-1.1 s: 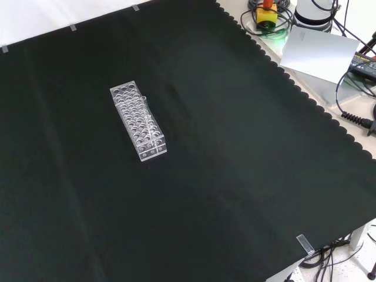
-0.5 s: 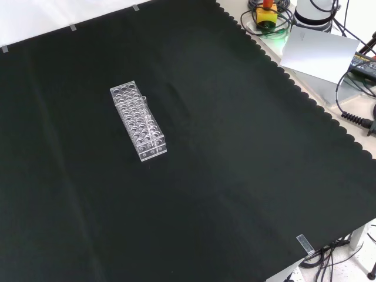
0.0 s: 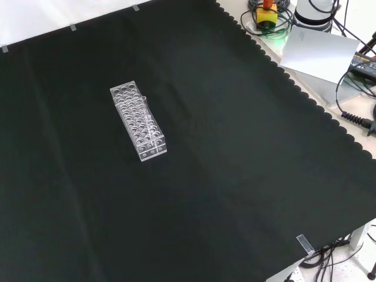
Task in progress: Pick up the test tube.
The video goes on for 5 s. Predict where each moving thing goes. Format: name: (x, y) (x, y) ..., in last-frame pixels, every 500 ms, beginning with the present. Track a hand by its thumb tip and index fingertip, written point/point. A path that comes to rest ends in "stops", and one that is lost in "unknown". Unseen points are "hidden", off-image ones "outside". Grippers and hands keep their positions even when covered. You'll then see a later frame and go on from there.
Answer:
five-fingered robot hand: outside outside outside (173, 56)/(121, 51) (169, 70)/(122, 69) (166, 84)/(122, 87) (164, 94)/(124, 100) (167, 97)/(127, 105) (167, 100)/(128, 109) (163, 103)/(127, 110) (159, 104)/(133, 108)

